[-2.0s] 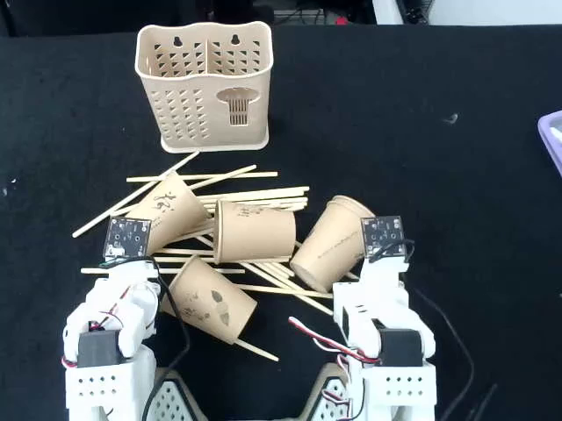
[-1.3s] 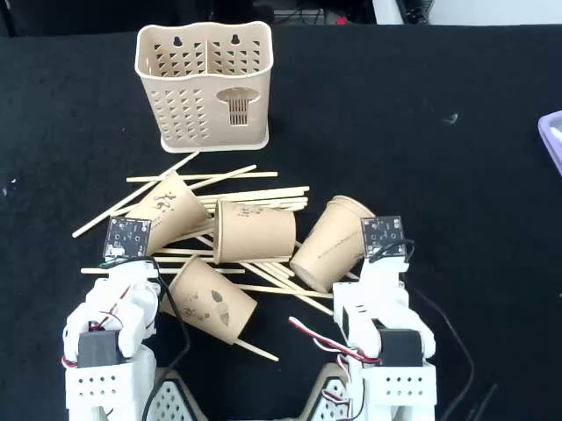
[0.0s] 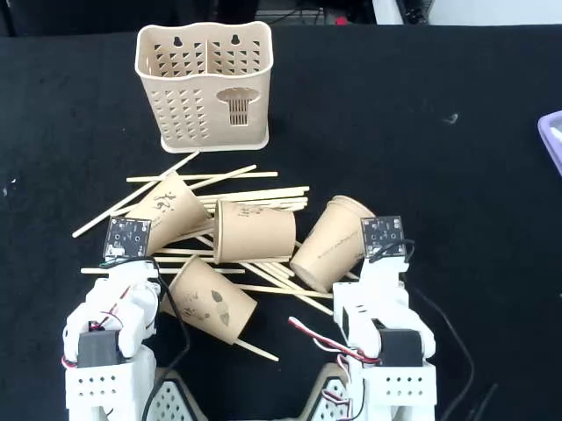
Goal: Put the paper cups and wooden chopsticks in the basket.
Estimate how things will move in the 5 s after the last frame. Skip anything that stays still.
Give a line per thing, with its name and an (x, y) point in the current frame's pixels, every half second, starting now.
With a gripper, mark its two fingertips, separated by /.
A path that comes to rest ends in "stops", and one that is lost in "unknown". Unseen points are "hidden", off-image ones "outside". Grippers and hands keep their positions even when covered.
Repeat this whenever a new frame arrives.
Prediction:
brown paper cup: (335, 242) (334, 241) (330, 236) stops
left gripper: (132, 274)/(146, 275) (134, 273)/(149, 275) (136, 269)/(156, 271) (107, 255)/(139, 251) (63, 238)/(109, 223) (40, 215)/(99, 192) (0, 114)/(112, 127) (53, 48)/(133, 48) (119, 57)/(177, 39) (130, 72)/(176, 58) (143, 75)/(161, 70)
right gripper: (362, 267)/(376, 267) (361, 265)/(377, 265) (357, 254)/(383, 252) (349, 243)/(390, 231) (365, 214)/(422, 201) (403, 211)/(476, 201) (404, 187)/(474, 179) (360, 175)/(423, 173) (354, 187)/(414, 184) stops

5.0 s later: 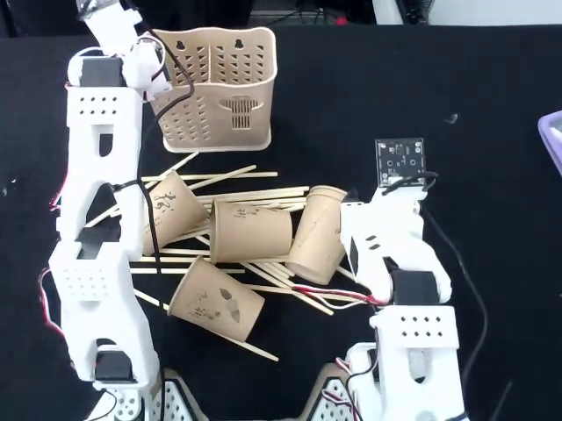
brown paper cup: (327, 233) (327, 233) (327, 233) (327, 233) (327, 233) (327, 233) (327, 239) (326, 244) (320, 254) (342, 211) (365, 187)
brown paper cup: (250, 232) (250, 232) (250, 232) (250, 232) (250, 232) (250, 232) (250, 232) (250, 232) (248, 234) (242, 190) (240, 173)
brown paper cup: (164, 213) (164, 213) (164, 213) (164, 213) (164, 213) (164, 213) (164, 213) (164, 213) (162, 211) (140, 201) (130, 197)
wooden chopstick: (306, 294) (306, 294) (306, 294) (306, 294) (306, 294) (306, 294) (306, 294) (306, 296) (304, 306) (305, 312) (306, 313)
wooden chopstick: (208, 260) (208, 260) (208, 260) (208, 260) (208, 260) (208, 260) (208, 260) (208, 260) (207, 261) (205, 252) (205, 247)
left gripper: (143, 75)/(161, 70) (148, 74)/(163, 69) (129, 58)/(176, 44) (109, 49)/(172, 33) (55, 106)/(121, 98) (74, 213)/(134, 205) (92, 247)/(144, 235) (96, 249)/(146, 236) stops
right gripper: (354, 189)/(413, 185) (354, 189)/(413, 185) (354, 189)/(413, 185) (354, 189)/(413, 185) (338, 186)/(394, 175) (330, 207)/(373, 182) (341, 222)/(367, 198) (347, 227)/(367, 211) (344, 235)/(357, 226) (367, 211)/(377, 203) (388, 194)/(398, 185)

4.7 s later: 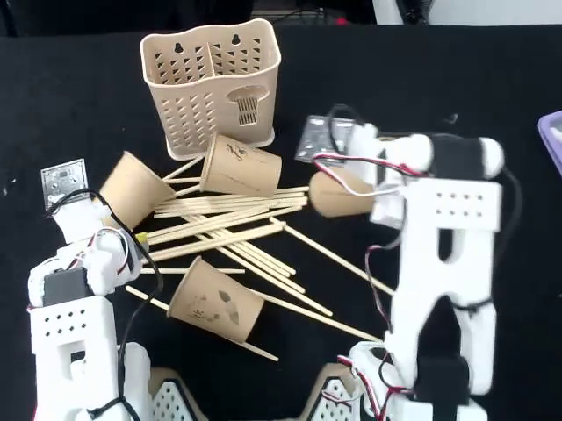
brown paper cup: (354, 189) (373, 187) (385, 183) (381, 184) (378, 184) (371, 92) (317, 43) (282, 42) (255, 47) (251, 45) (250, 45)
brown paper cup: (240, 168) (240, 177) (241, 186) stops
right gripper: (379, 198)/(389, 189) (394, 191)/(404, 183) (400, 181)/(410, 174) (392, 178)/(402, 171) (384, 176)/(394, 169) (358, 91)/(369, 84) (298, 51)/(309, 43) (266, 50)/(277, 42) (242, 54)/(254, 47) (224, 45)/(264, 20) (237, 38)/(282, 8)

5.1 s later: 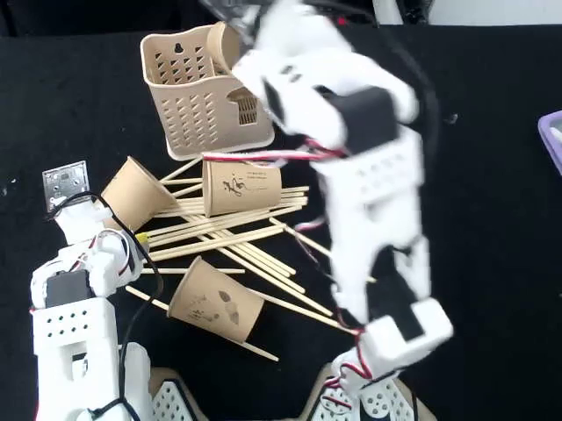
brown paper cup: (250, 45) (250, 45) (250, 45) (250, 45) (250, 45) (250, 45) (250, 45) (241, 43) (245, 67) (246, 76) (245, 77)
left gripper: (97, 250)/(148, 237) (97, 250)/(148, 237) (97, 250)/(148, 237) (97, 250)/(148, 237) (60, 211)/(114, 189) (85, 151)/(136, 131) (111, 91)/(159, 74) (134, 72)/(155, 65) (140, 81)/(153, 77) stops
right gripper: (241, 37)/(286, 7) (287, 29)/(339, 11) (334, 21)/(393, 14) (328, 19)/(387, 14) (337, 46)/(393, 37) (344, 82)/(396, 76) (350, 118)/(399, 115) (353, 132)/(400, 131) (354, 130)/(401, 128) (321, 77)/(373, 60) (297, 59)/(338, 46)

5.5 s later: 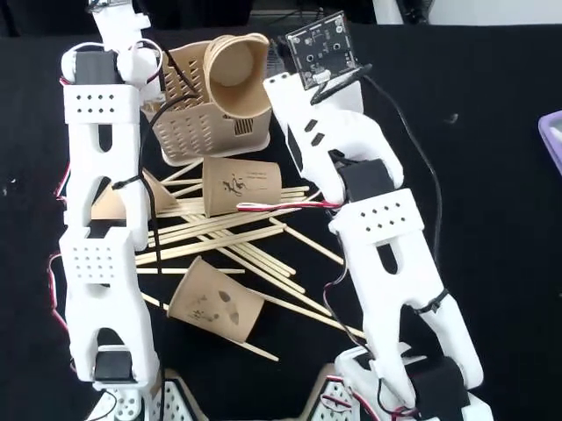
beige plastic basket: (209, 99) (209, 101) (210, 102) (211, 103) (212, 103) (213, 104) (218, 104) (225, 103) (231, 105) (236, 108) (240, 119)
brown paper cup: (244, 77) (245, 81) (246, 83) (245, 85) (244, 86) (242, 88) (247, 88) (255, 89) (261, 91) (266, 95) (270, 115)
left gripper: (140, 81)/(153, 77) (140, 82)/(153, 78) (141, 82)/(154, 79) (143, 83)/(155, 80) (144, 84)/(156, 81) (145, 85)/(157, 82) (150, 85)/(162, 82) (159, 85)/(171, 82) (165, 86)/(177, 84) (169, 89)/(181, 87) (172, 97)/(184, 96)
right gripper: (272, 40)/(303, 33) (261, 33)/(270, 30) (258, 64)/(270, 60) (279, 61)/(298, 57) (300, 58)/(325, 55) (321, 54)/(353, 53) (311, 38)/(349, 38) (290, 44)/(334, 43) (284, 59)/(321, 56) (287, 78)/(314, 74) (295, 103)/(316, 99)

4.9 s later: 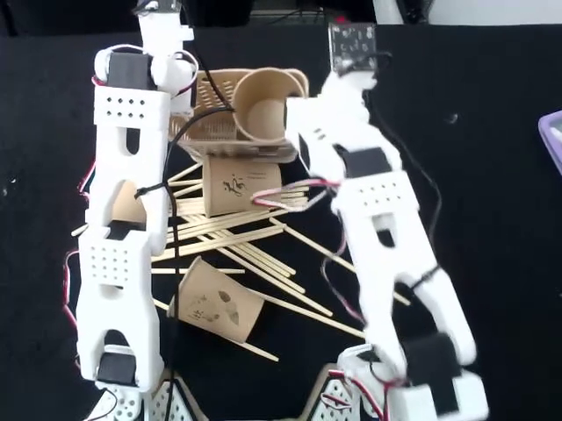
beige plastic basket: (239, 116) (240, 130) (238, 141) (236, 146) (236, 137) (234, 121) (229, 107) stops
brown paper cup: (269, 108) (272, 127) (272, 138) (271, 142) (271, 129) (266, 106) (260, 85) stops
brown paper cup: (241, 186) (241, 194) (241, 201) (241, 206) (240, 203) stops
left gripper: (171, 95)/(184, 93) (170, 113)/(182, 112) (165, 127)/(178, 126) (160, 133)/(174, 132) (155, 124)/(180, 118) (144, 100)/(192, 86) (131, 68)/(189, 54) (94, 66)/(158, 53) (52, 112)/(117, 100) (33, 205)/(90, 191) (44, 250)/(93, 233)
right gripper: (293, 93)/(314, 89) (296, 110)/(315, 106) (297, 122)/(314, 116) (297, 129)/(315, 123) (296, 114)/(321, 110) (293, 90)/(328, 85) (293, 49)/(346, 45) (303, 80)/(362, 71) (280, 149)/(333, 129) (221, 207)/(265, 177) (201, 204)/(247, 174)

